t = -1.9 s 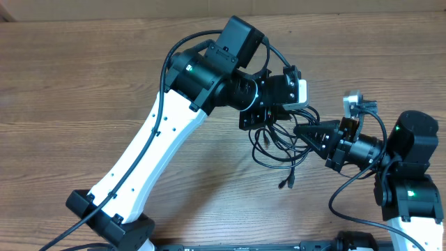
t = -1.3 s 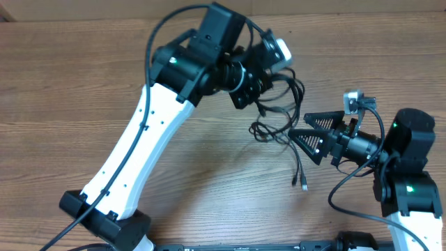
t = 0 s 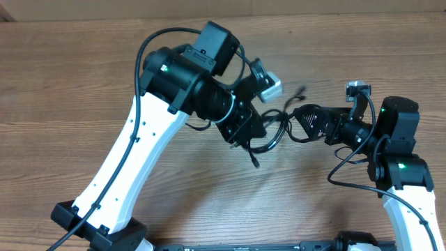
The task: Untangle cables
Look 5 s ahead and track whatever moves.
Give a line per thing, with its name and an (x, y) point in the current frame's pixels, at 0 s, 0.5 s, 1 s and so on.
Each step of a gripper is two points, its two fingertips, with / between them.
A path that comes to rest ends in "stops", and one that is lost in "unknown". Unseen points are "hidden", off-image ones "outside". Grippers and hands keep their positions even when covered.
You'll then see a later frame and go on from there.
tangled black cables: (277, 131) (275, 136) (272, 141) (270, 139) (269, 135) (263, 124) (276, 122) (283, 127) (287, 131) stops
robot's left gripper: (265, 135)/(265, 135) (260, 153)/(260, 153) (255, 150)/(255, 151) (246, 145)/(246, 145) (237, 109)/(237, 109) (237, 93)/(237, 93) (273, 104)/(273, 104) (289, 112)/(290, 112) (289, 107)/(301, 119) (249, 81)/(272, 97) (252, 88)/(271, 103)
robot's right gripper: (297, 110)/(319, 110) (300, 108)/(323, 108) (306, 104)/(332, 107) (305, 116)/(332, 122) (301, 127)/(326, 134) (286, 131)/(298, 129) (287, 128)/(295, 120) (290, 121)/(295, 111) (293, 115)/(293, 115) (294, 112)/(294, 112) (295, 111)/(295, 111)

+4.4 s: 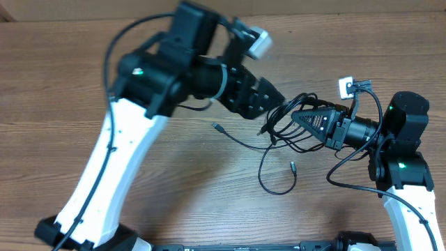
tangled black cables: (288, 132) (289, 131) (289, 131) (289, 131) (289, 131) (286, 128) (280, 124) (283, 129) (286, 130) stops
robot's left gripper: (257, 83)/(282, 100) (248, 86)/(268, 100) (271, 99)/(284, 108) (277, 102)/(284, 108) (284, 106)/(284, 107) (281, 104)/(281, 104) (269, 95)/(270, 95) (286, 109)/(286, 109) (290, 112)/(290, 112) stops
robot's right gripper: (294, 113)/(294, 113) (295, 111)/(295, 111) (295, 111)/(295, 111) (295, 112)/(295, 112) (295, 112)/(295, 112) (291, 116)/(297, 110) (291, 121)/(295, 113) (292, 120)/(295, 110) (295, 112)/(297, 102) stops

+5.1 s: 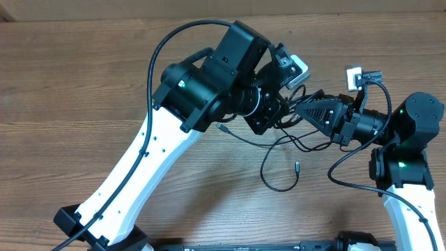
tangled black cables: (287, 128) (285, 130) (289, 132) (296, 130) (302, 125) (305, 124) (309, 125) (309, 126) (302, 127) stops
robot's left gripper: (287, 111)/(287, 111) (265, 104)/(265, 104) (257, 104)/(257, 104) (279, 102)/(279, 102) (300, 95)/(300, 96) (312, 102)/(312, 102) (320, 107)/(320, 107) (319, 106)/(319, 106) (285, 101)/(285, 101) (283, 101)/(283, 102) (298, 107)/(299, 107)
robot's right gripper: (297, 105)/(297, 105) (297, 105)/(297, 105) (308, 99)/(308, 99) (331, 96)/(331, 93) (325, 105)/(323, 101) (326, 101)/(324, 97) (326, 98)/(326, 96) (326, 97)/(326, 97) (327, 104)/(327, 104) (358, 98)/(357, 96) (356, 100)/(355, 96)

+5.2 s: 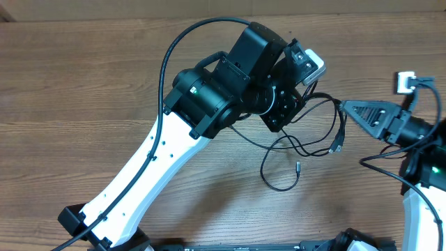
tangled black cables: (306, 128) (307, 126) (310, 125) (311, 124) (312, 122) (313, 125) (313, 127) (314, 125) stops
robot's left gripper: (303, 103)/(303, 104) (306, 104)/(306, 104) (309, 107)/(310, 107) (318, 116)/(318, 116) (309, 101)/(329, 133) (299, 108)/(320, 139) (293, 113)/(308, 133) (310, 122)/(311, 122) (323, 127)/(324, 127) (304, 113)/(320, 116) (315, 122)/(327, 124)
robot's right gripper: (342, 105)/(339, 103) (331, 93)/(325, 105) (336, 86)/(328, 104) (326, 90)/(323, 98) (325, 93)/(325, 94) (325, 94)/(325, 94) (325, 93)/(325, 93) (328, 91)/(328, 91) stops

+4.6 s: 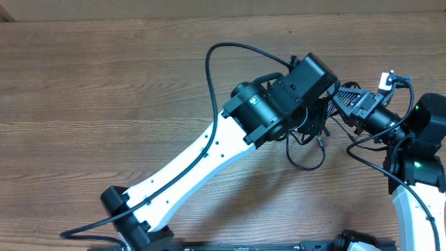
tangled black cables: (316, 125) (316, 127) (314, 126) (314, 126) (319, 128) (323, 130) (317, 130) (307, 128) stops
robot's left gripper: (305, 114)/(319, 117) (314, 122)/(328, 124) (304, 114)/(321, 114) (315, 117)/(336, 116) (319, 122)/(326, 122) (307, 128)/(307, 128) (289, 127)/(290, 127) (277, 114)/(278, 115) (266, 108)/(266, 108) (254, 91)/(258, 89) (229, 99)/(260, 88)

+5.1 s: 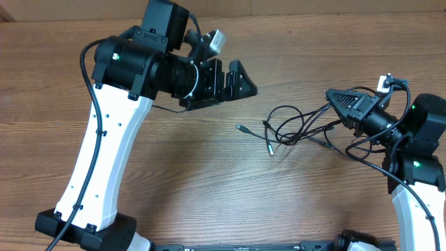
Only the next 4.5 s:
tangled black cables: (307, 127) (311, 115) (309, 115) (296, 142) (295, 144) (295, 144) (295, 144) (296, 143) (290, 139) (284, 136)
robot's left gripper: (220, 100)/(254, 92) (186, 101)/(225, 101) (183, 102)/(222, 102) (183, 102)/(223, 104) (201, 107)/(240, 115) (248, 125)/(272, 151) (261, 136)/(278, 164) (283, 155)/(283, 155) (286, 137)/(286, 138) (276, 105)/(276, 105)
robot's right gripper: (328, 93)/(328, 93) (333, 77)/(333, 77) (345, 60)/(345, 60) (315, 97)/(318, 119) (315, 98)/(320, 120) (316, 98)/(321, 119) (316, 98)/(321, 119) (316, 98)/(321, 120) (317, 103)/(324, 127) (318, 118)/(331, 142)

